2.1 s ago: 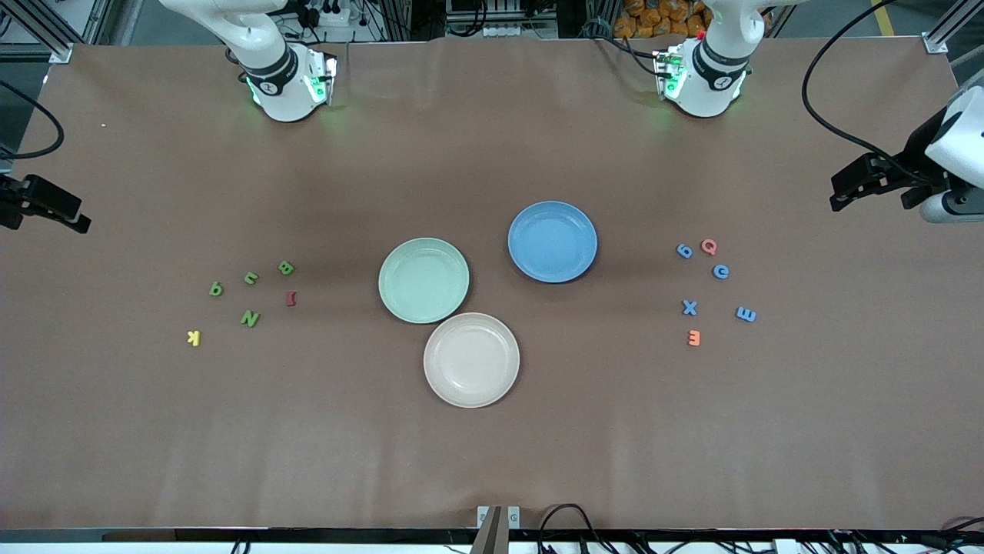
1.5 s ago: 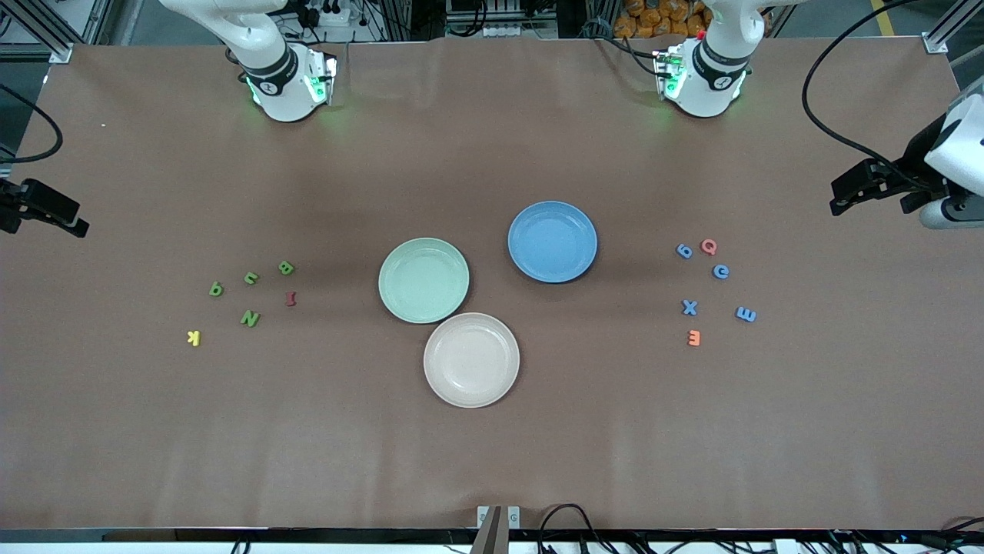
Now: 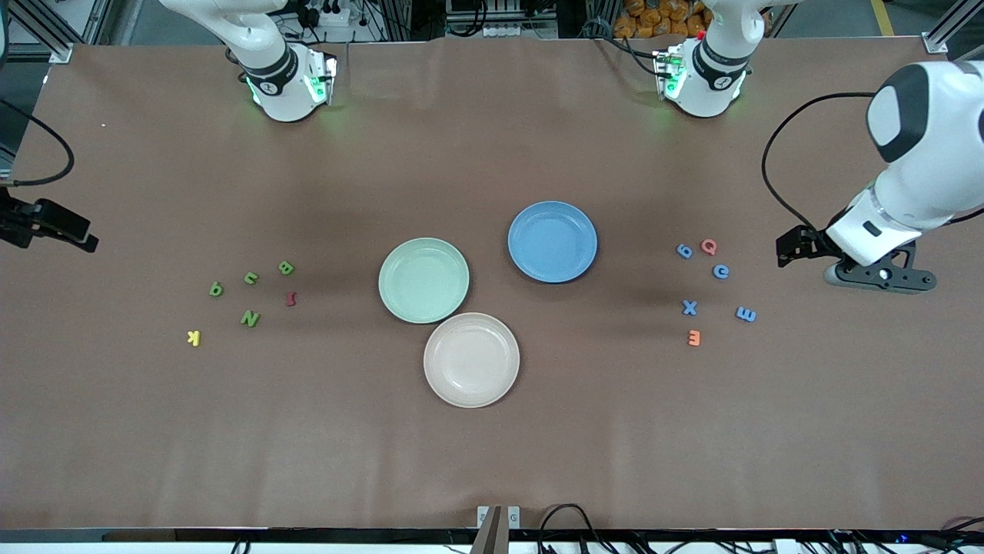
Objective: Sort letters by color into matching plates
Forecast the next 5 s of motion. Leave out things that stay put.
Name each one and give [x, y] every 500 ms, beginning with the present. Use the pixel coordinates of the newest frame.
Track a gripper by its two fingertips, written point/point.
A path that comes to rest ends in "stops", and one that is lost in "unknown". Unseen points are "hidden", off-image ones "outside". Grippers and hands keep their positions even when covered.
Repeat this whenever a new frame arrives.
robot's left gripper: [783, 263]/[836, 269] [764, 269]/[815, 280] [754, 270]/[799, 286] [766, 273]/[807, 292] [753, 286]/[793, 303] [744, 296]/[784, 309] [736, 302]/[775, 316] [731, 304]/[768, 318] [731, 306]/[766, 319] [733, 309]/[760, 319] [741, 314]/[757, 320]
robot's right gripper: [32, 242]/[93, 245] [68, 259]/[124, 265] [123, 270]/[173, 282] [171, 281]/[214, 297] [209, 283]/[243, 302] [230, 272]/[262, 290] [256, 269]/[288, 286] [267, 262]/[298, 278] stops

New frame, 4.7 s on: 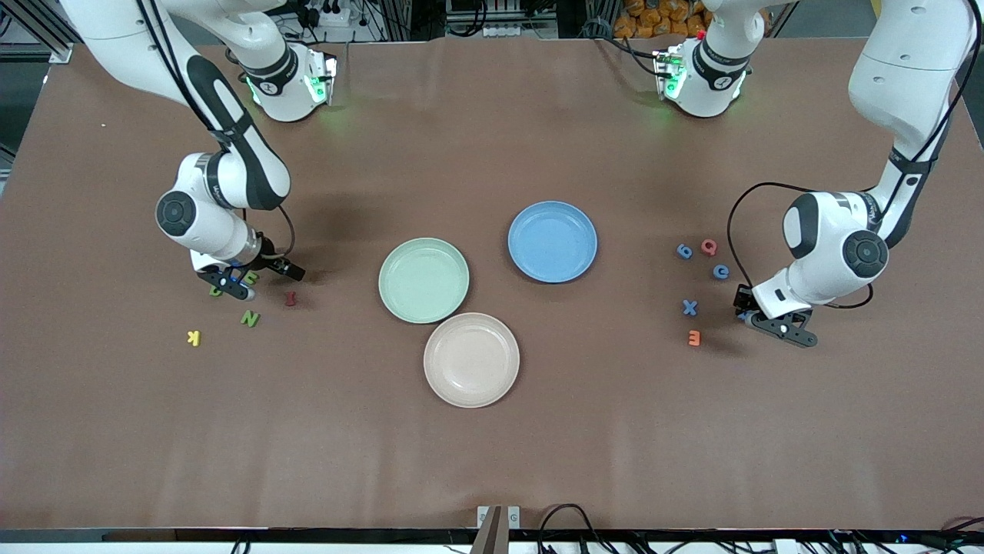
robot's left gripper: [737, 311]/[758, 319] [742, 314]/[758, 321] [746, 316]/[762, 322] [729, 307]/[747, 312] [707, 299]/[725, 302] [679, 290]/[697, 291] [668, 281]/[686, 280] [651, 274]/[669, 272] [627, 265]/[644, 261] [592, 256]/[609, 251] [565, 255]/[581, 249]
robot's right gripper: [271, 260]/[301, 275] [274, 262]/[299, 275] [277, 264]/[295, 273] [280, 266]/[293, 272] [280, 266]/[292, 272] [280, 266]/[292, 271] [280, 264]/[293, 269] [318, 264]/[332, 267] [367, 258]/[382, 260] [399, 266]/[413, 270] [395, 265]/[425, 274]

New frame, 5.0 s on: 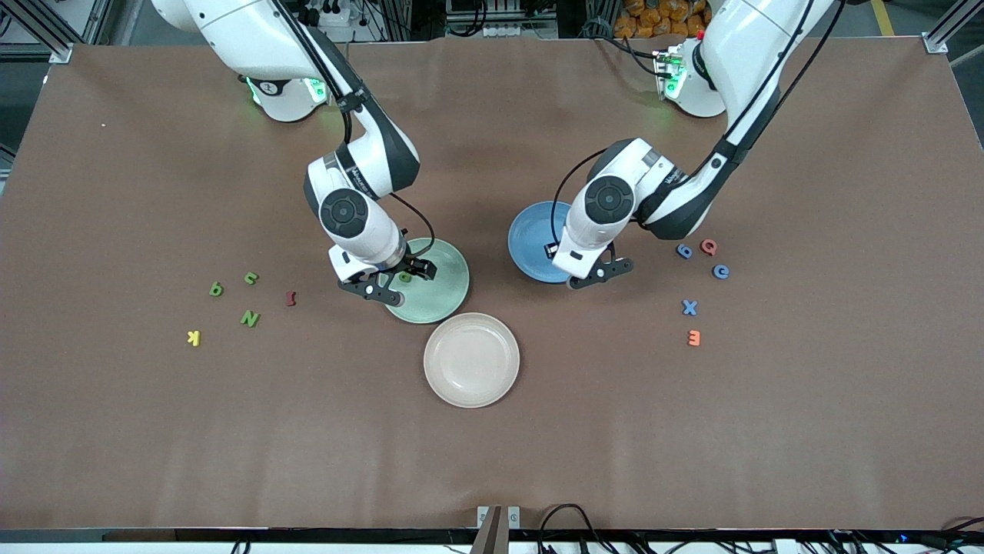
robot's left gripper: [564, 254]/[579, 249] [550, 252]/[566, 246] [538, 255]/[564, 244] [536, 266]/[572, 250] [572, 276]/[614, 269] [610, 280]/[655, 281] [639, 283]/[684, 287] [661, 287]/[706, 292] stops
robot's right gripper: [393, 265]/[425, 275] [344, 279]/[383, 289] [290, 297]/[330, 306] [240, 306]/[277, 319] [220, 314]/[253, 333] [229, 309]/[260, 327] [235, 306]/[263, 323] [240, 309]/[261, 322] [243, 313]/[261, 324] stops

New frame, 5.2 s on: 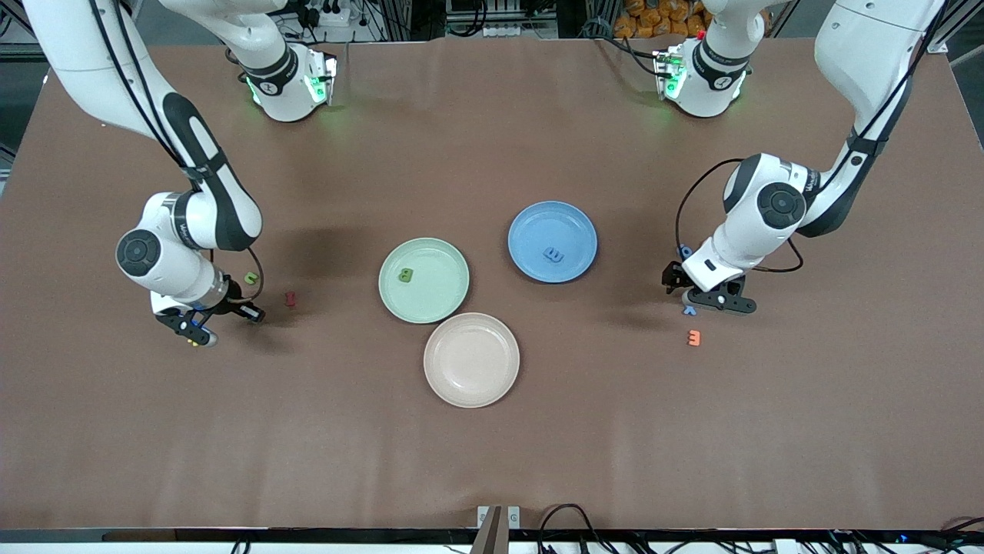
robot's left gripper: [669, 291]/[704, 298] [682, 299]/[715, 306] [677, 298]/[706, 305] [677, 300]/[703, 306] [681, 303]/[699, 308] [684, 306]/[697, 308] [683, 305]/[696, 308] [665, 299]/[679, 303] [629, 284]/[643, 286] [586, 260]/[601, 261] [558, 239]/[572, 239]
robot's right gripper: [249, 311]/[260, 317] [280, 299]/[293, 305] [348, 280]/[361, 286] [387, 265]/[400, 271] [401, 268]/[415, 275] [389, 264]/[422, 280] [363, 276]/[401, 289] [314, 288]/[354, 298] [276, 294]/[316, 304] [261, 295]/[301, 306] [248, 296]/[287, 307]

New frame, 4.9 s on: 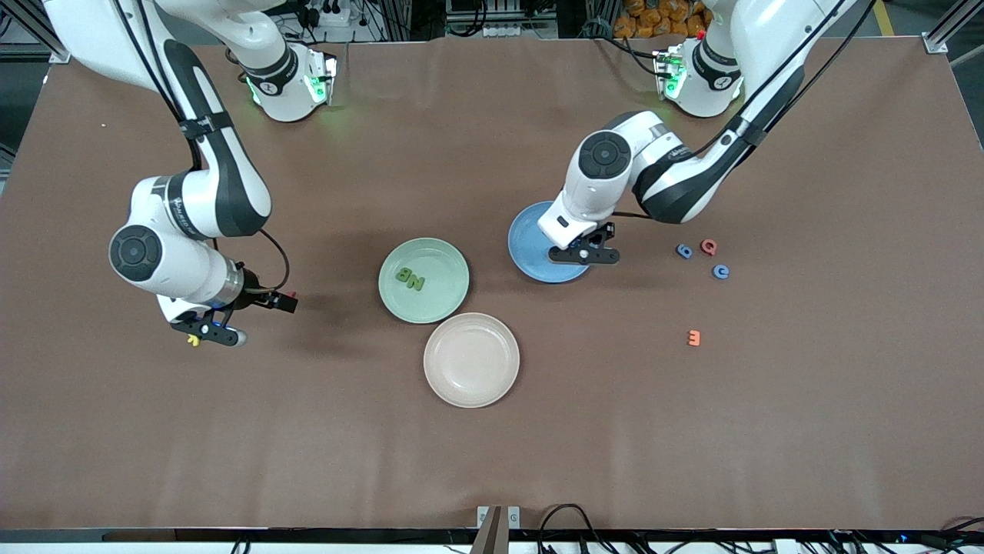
robot's left gripper: [564, 244]/[578, 244] [547, 230]/[561, 230] [539, 230]/[556, 229] [533, 242]/[573, 237] [569, 271]/[612, 269] [587, 278]/[630, 279] [596, 278]/[641, 278] [604, 274]/[649, 275] [629, 267]/[675, 270] [632, 259]/[676, 266] [627, 251]/[668, 260]
robot's right gripper: [252, 295]/[291, 307] [234, 294]/[273, 307] [215, 292]/[250, 307] [222, 283]/[256, 297] [227, 275]/[260, 289] [229, 273]/[261, 286] [234, 273]/[261, 284] [238, 273]/[261, 282] stops

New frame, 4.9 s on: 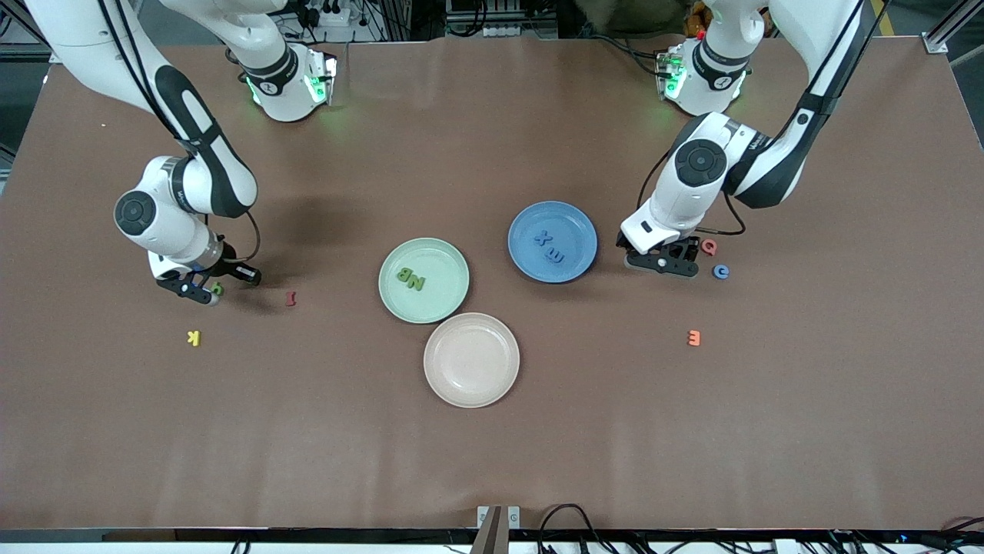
robot's left gripper: [629, 253]/[671, 262] [631, 246]/[670, 260] [640, 244]/[678, 261] [659, 245]/[694, 264] [659, 243]/[692, 264] [663, 243]/[695, 266] [668, 243]/[700, 266] [669, 244]/[700, 265] [674, 250]/[694, 264] [679, 254]/[692, 262] [678, 260]/[691, 267]
robot's right gripper: [243, 275]/[257, 281] [245, 276]/[255, 280] [245, 275]/[255, 279] [236, 272]/[246, 276] [272, 280]/[283, 281] [326, 265]/[338, 265] [369, 265]/[381, 263] [400, 273]/[412, 272] [405, 280]/[428, 277] [354, 290]/[397, 285] [284, 302]/[329, 302]

